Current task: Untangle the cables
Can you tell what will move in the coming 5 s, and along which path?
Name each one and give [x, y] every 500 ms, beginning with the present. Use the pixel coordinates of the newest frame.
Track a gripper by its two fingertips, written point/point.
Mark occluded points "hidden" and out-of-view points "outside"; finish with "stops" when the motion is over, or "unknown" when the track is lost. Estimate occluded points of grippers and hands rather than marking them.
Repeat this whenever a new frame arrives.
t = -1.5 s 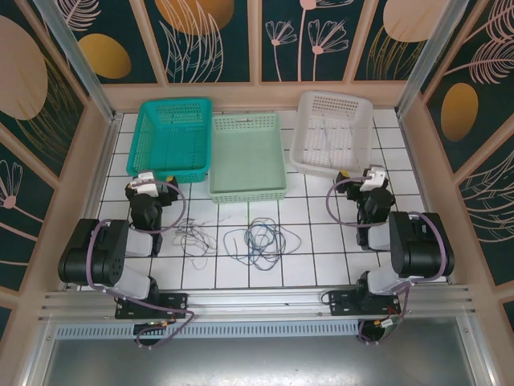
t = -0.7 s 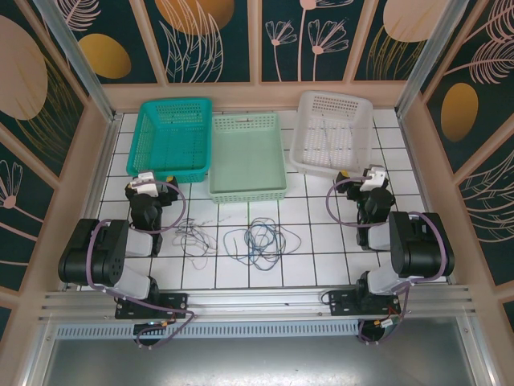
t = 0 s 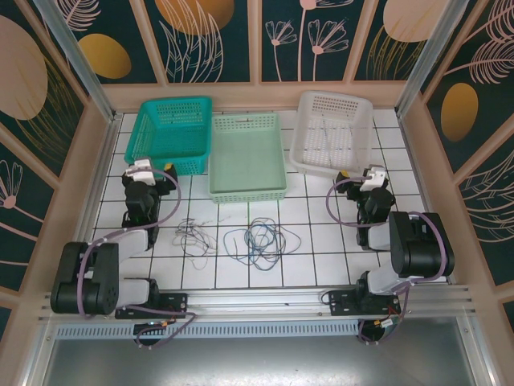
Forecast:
teal basket: [169, 135] [170, 139] [171, 142] [171, 144] [170, 149] stops
white cable: [261, 238] [261, 238] [261, 238] [261, 238] [261, 238] [261, 238] [261, 238] [261, 238] [262, 231] [266, 212] [268, 191]
light blue cable: [260, 244] [260, 244] [260, 244] [260, 244] [260, 244] [260, 244] [260, 244] [260, 244] [261, 243] [263, 235] [263, 234]
dark blue-grey cable: [258, 246] [258, 246] [258, 246] [258, 246] [258, 246] [258, 246] [258, 246] [258, 246] [258, 244] [261, 237] [260, 236]
robot's left gripper: [137, 169]/[166, 165] [134, 174]/[162, 167] [162, 142]/[188, 140] [173, 164]/[195, 161] [172, 173]/[192, 169] [207, 175]/[228, 180] [243, 213]/[258, 226] [254, 216]/[262, 224] [260, 200]/[260, 200] [262, 176]/[262, 176] [264, 165]/[265, 165]
robot's right gripper: [345, 171]/[372, 173] [338, 162]/[361, 162] [315, 133]/[332, 135] [311, 159]/[325, 163] [319, 160]/[334, 163] [297, 179]/[313, 176] [317, 176]/[333, 177] [316, 177]/[332, 177] [308, 186]/[324, 184] [281, 208]/[295, 202] [270, 214]/[287, 208]

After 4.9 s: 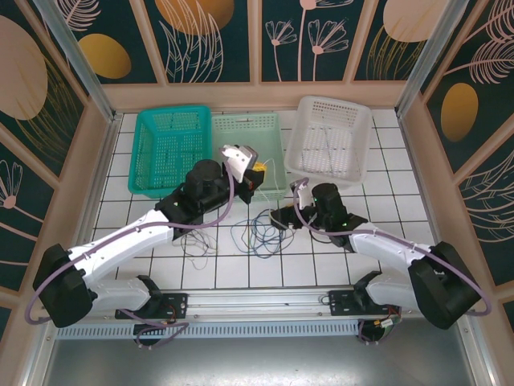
white cable: [270, 195] [258, 177] [246, 160] [240, 154] [237, 157] stops
robot's left gripper: [265, 167]/[265, 168] [253, 137]/[253, 137] [236, 127]/[237, 127] [244, 130]/[244, 130] [228, 134]/[251, 139] [239, 156]/[265, 166] [262, 208]/[280, 213] [270, 220]/[284, 222] [270, 222]/[282, 223] [267, 216]/[280, 218] [269, 222]/[280, 223]
robot's right gripper: [270, 214]/[285, 208] [275, 206]/[294, 203] [283, 205]/[302, 204] [288, 209]/[304, 210] [287, 219]/[299, 219] [287, 217]/[300, 218] [291, 209]/[303, 210] [291, 207]/[304, 208] [299, 204]/[312, 206] stops

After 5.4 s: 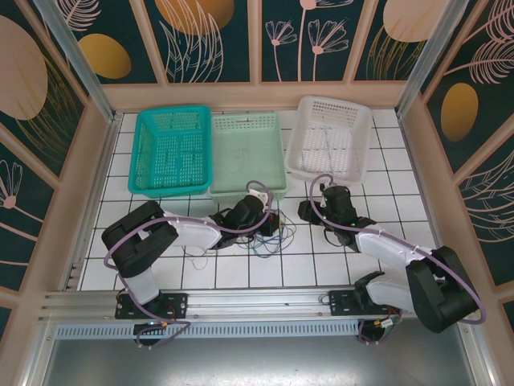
black cable: [267, 232] [271, 225] [271, 215] [271, 208] [270, 204] [270, 201] [269, 202] [274, 199] [285, 190] [292, 181] [292, 177]
light blue cable: [263, 234] [267, 229] [265, 224] [265, 223] [265, 224] [264, 224] [264, 224] [271, 222] [287, 217] [293, 212] [288, 213]
dark blue-grey cable: [260, 236] [263, 233] [260, 230] [260, 228] [262, 228] [263, 228] [263, 228] [270, 226] [286, 221] [291, 217] [289, 218]
robot's left gripper: [278, 220]/[279, 220] [279, 199]/[280, 199] [277, 181]/[278, 181] [276, 169]/[276, 169] [280, 162]/[281, 162] [280, 163]/[281, 163] [275, 162]/[276, 163] [245, 160]/[272, 170] [263, 182]/[280, 192] [270, 195]/[284, 204] [277, 196]/[290, 206]
robot's right gripper: [302, 207]/[314, 209] [297, 210]/[312, 211] [297, 209]/[312, 210] [298, 207]/[315, 206] [279, 209]/[297, 199] [272, 199]/[290, 188] [276, 186]/[277, 186] [284, 166]/[284, 166] [285, 159]/[285, 158] [291, 145]/[292, 145] [297, 130]/[297, 130]

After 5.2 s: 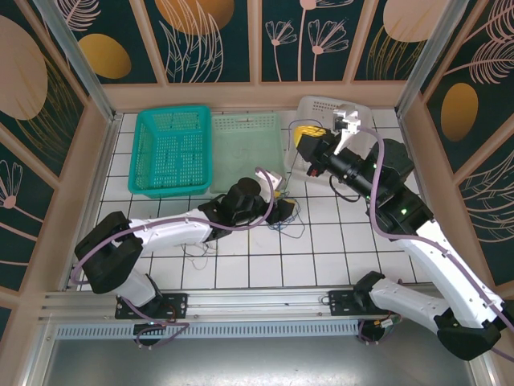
black cable: [291, 175] [290, 175] [283, 187] [266, 187] [247, 181] [242, 183] [251, 177] [245, 168] [209, 155] [177, 141] [163, 136]
light blue cable: [285, 215] [284, 215] [282, 216] [272, 220] [254, 219] [247, 223] [256, 224] [263, 224] [267, 224] stops
dark blue-grey cable: [288, 220] [288, 220] [282, 224] [268, 228] [250, 225] [244, 227] [254, 228] [260, 227] [264, 229] stops
robot's left gripper: [280, 193]/[293, 203] [292, 186]/[292, 186] [283, 154]/[283, 155] [255, 134]/[256, 134] [241, 119]/[242, 119] [254, 116]/[254, 117] [269, 115]/[270, 116] [264, 107]/[264, 107] [200, 60]/[201, 61] [149, 22]/[150, 22] [161, 24]/[162, 25]
robot's right gripper: [296, 131]/[297, 131] [297, 129]/[298, 129] [299, 149]/[320, 146] [294, 179]/[313, 177] [301, 175]/[324, 177] [271, 217]/[290, 205] [252, 211]/[274, 198] [250, 201]/[265, 193] [266, 216]/[280, 209] [277, 219]/[291, 214] [277, 220]/[292, 215]

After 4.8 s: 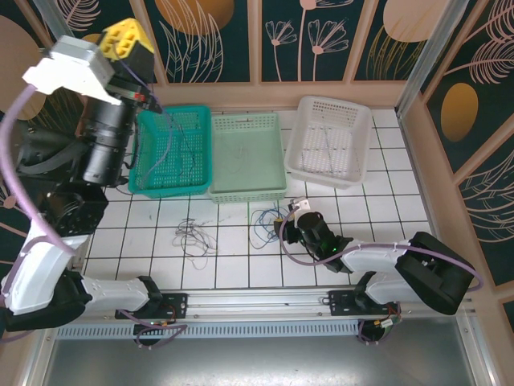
black cable: [161, 137] [165, 134] [167, 131] [168, 133] [172, 145] [176, 152] [177, 155] stops
robot's left gripper: [136, 21]/[137, 21] [154, 17]/[155, 17] [114, 10]/[115, 10] [128, 30]/[129, 30] [156, 95]/[156, 95] [159, 128]/[164, 127] [151, 138]/[168, 134] [180, 144]/[200, 143] [219, 168]/[237, 170] [228, 173]/[245, 176] [229, 172]/[246, 174]
robot's right gripper: [278, 220]/[292, 215] [276, 221]/[291, 215] [276, 221]/[291, 215] [277, 220]/[291, 215] [281, 218]/[295, 214] [286, 214]/[300, 211] [275, 215]/[287, 212] [281, 212]/[292, 209] [286, 211]/[296, 208] [282, 204]/[293, 201] [281, 207]/[287, 204]

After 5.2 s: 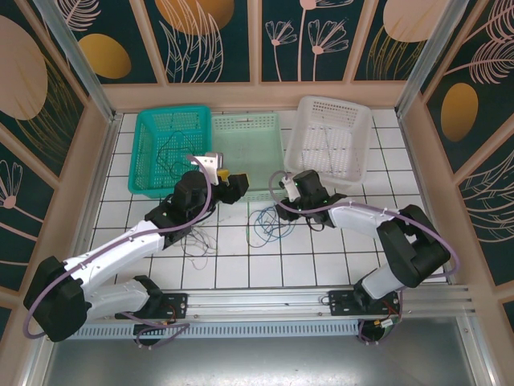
light blue cable: [272, 224] [276, 213] [280, 203] [286, 190] [298, 175] [305, 168] [300, 163] [298, 159] [314, 146] [322, 134] [323, 125]
dark blue-grey cable: [264, 228] [264, 228] [264, 227] [267, 226] [288, 228] [309, 231] [299, 232] [297, 230] [296, 227] [294, 226] [292, 226]
robot's left gripper: [228, 172]/[245, 174] [238, 176]/[253, 179] [256, 192]/[269, 196] [254, 187]/[268, 192] [251, 187]/[266, 191] [272, 208]/[285, 215] [291, 219]/[302, 229] [292, 221]/[296, 225] [290, 219]/[291, 221] [288, 220]/[289, 221] [284, 224]/[285, 224]
robot's right gripper: [279, 208]/[285, 205] [281, 199]/[281, 199] [286, 189]/[286, 189] [305, 153]/[305, 153] [328, 120]/[328, 120] [324, 119]/[324, 119] [322, 114]/[322, 114] [321, 111]/[322, 111] [342, 94]/[342, 93] [342, 74]/[343, 74] [343, 75]/[344, 75]

